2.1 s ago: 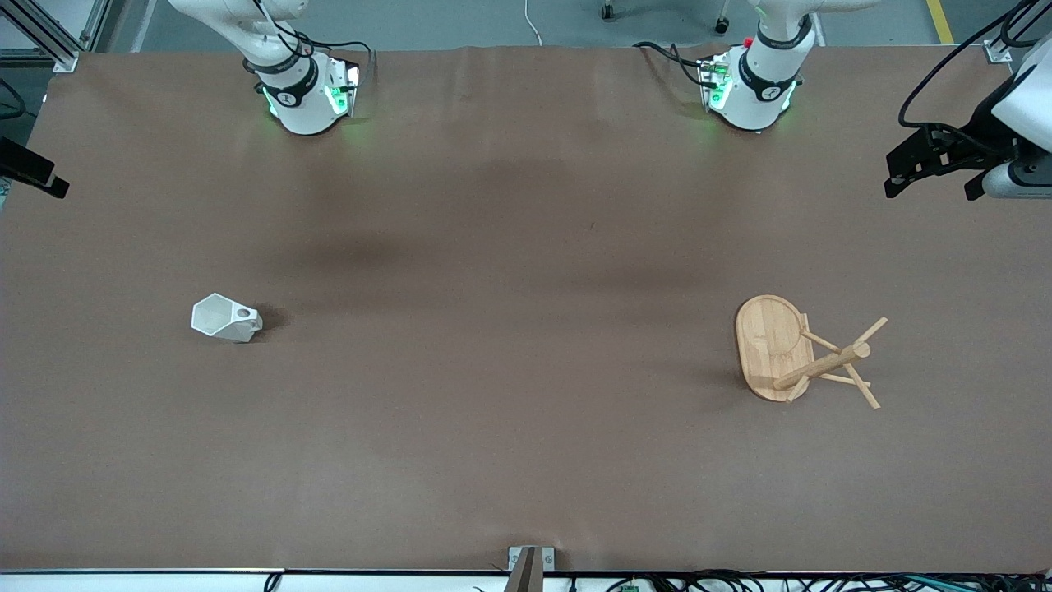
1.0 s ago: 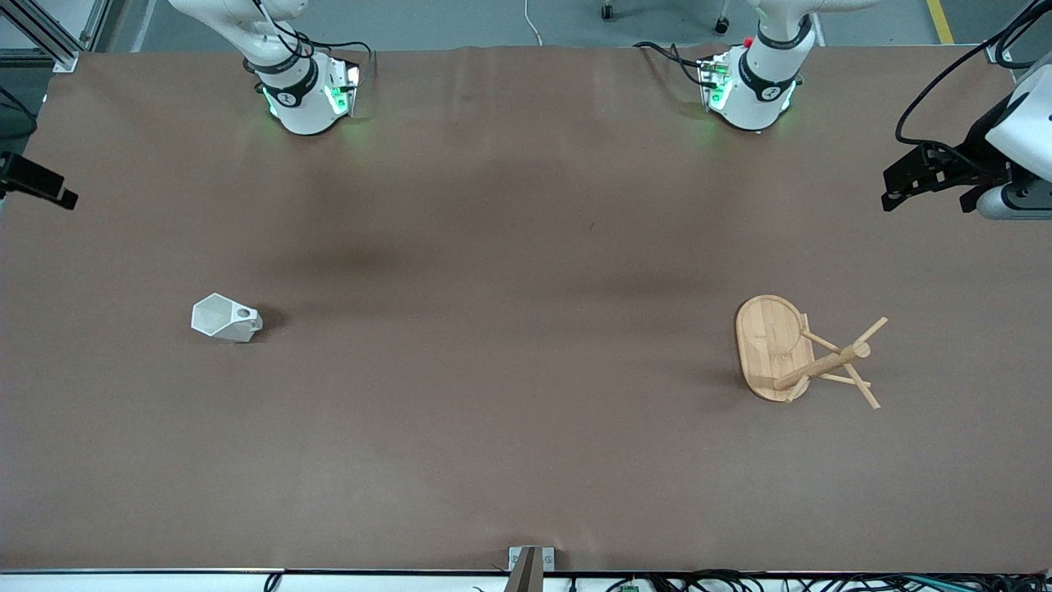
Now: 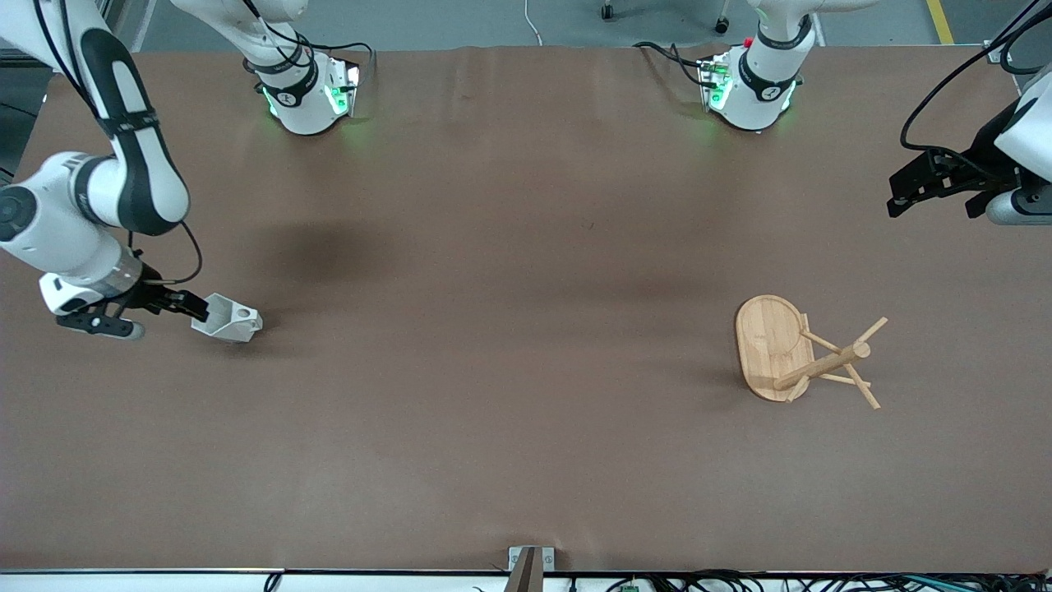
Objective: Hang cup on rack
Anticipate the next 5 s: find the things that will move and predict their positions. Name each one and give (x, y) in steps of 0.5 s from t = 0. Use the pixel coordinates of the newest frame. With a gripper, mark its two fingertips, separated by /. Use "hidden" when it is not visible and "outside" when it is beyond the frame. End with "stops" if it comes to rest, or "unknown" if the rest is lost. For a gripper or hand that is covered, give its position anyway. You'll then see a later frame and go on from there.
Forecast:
white faceted cup: (225, 317) (225, 317) (225, 317) (221, 316) (232, 302) (318, 270) (394, 243) (456, 213) (492, 195) (508, 188) (508, 189)
robot's left gripper: (893, 211)/(966, 212) (892, 212)/(965, 212) (892, 212)/(964, 212) (889, 212)/(961, 212) (889, 212)/(962, 212) (829, 203)/(902, 213) (661, 169)/(721, 201) (581, 163)/(621, 214) (523, 140)/(549, 198) (517, 142)/(540, 198) (516, 157)/(534, 210)
robot's right gripper: (157, 308)/(200, 316) (183, 315)/(222, 321) (200, 318)/(214, 320) (201, 317)/(204, 317) (211, 304)/(214, 304) (313, 273)/(314, 272) (388, 245)/(389, 245) (453, 215)/(453, 214) (491, 199)/(492, 198) (506, 194)/(506, 193) (505, 196)/(505, 195)

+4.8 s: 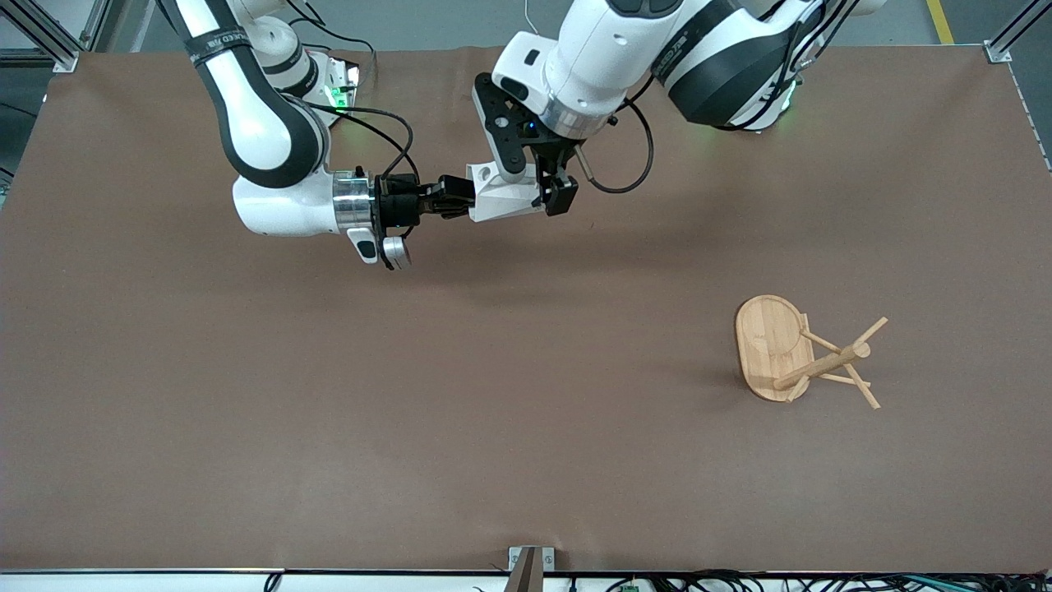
white faceted cup: (508, 189) (508, 189) (509, 191) (527, 216) (577, 259) (664, 286) (746, 294) (766, 300) (762, 304) (759, 311) (761, 319)
robot's left gripper: (516, 150)/(536, 204) (517, 158)/(532, 212) (522, 173)/(533, 212) (535, 188)/(550, 227) (591, 228)/(620, 261) (645, 247)/(691, 266) (738, 259)/(786, 272) (758, 266)/(799, 279) (750, 270)/(786, 285) (750, 280)/(784, 295) (749, 287)/(782, 303)
robot's right gripper: (505, 196)/(505, 195) (504, 197)/(505, 196) (504, 197)/(506, 192) (474, 216)/(479, 198) (336, 257)/(360, 243) (145, 287)/(195, 285) (7, 236)/(75, 244) outside/(49, 208) stops

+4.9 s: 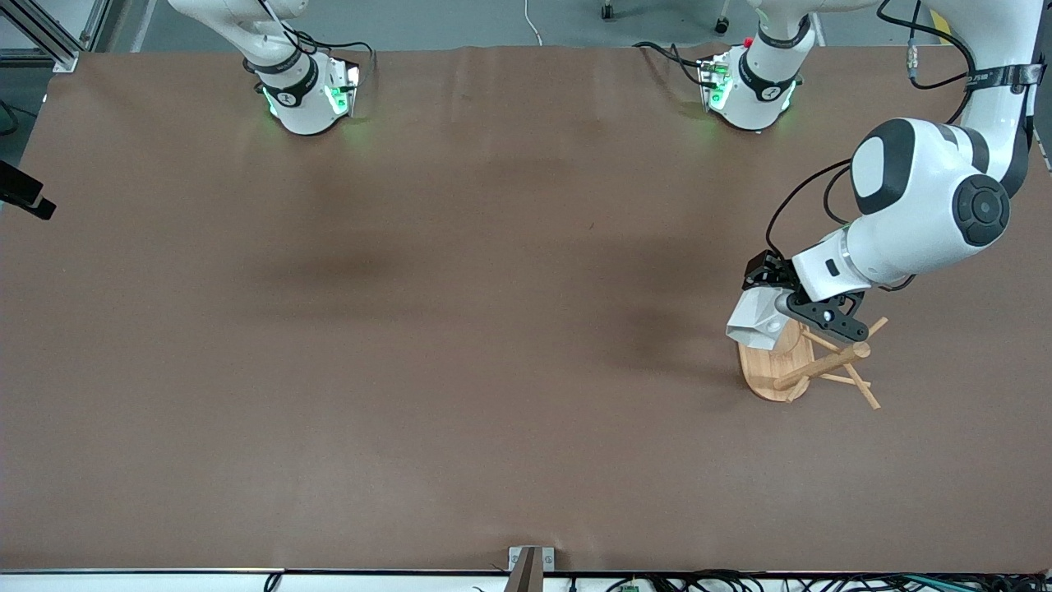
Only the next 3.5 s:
white faceted cup: (758, 317) (775, 324) (790, 332) (802, 347) (806, 364) stops
robot's left gripper: (748, 286)/(781, 302) (763, 292)/(797, 308) (774, 300)/(807, 315) (780, 305)/(822, 320) (798, 309)/(848, 315) (845, 253)/(912, 251) (883, 220)/(954, 216) unknown

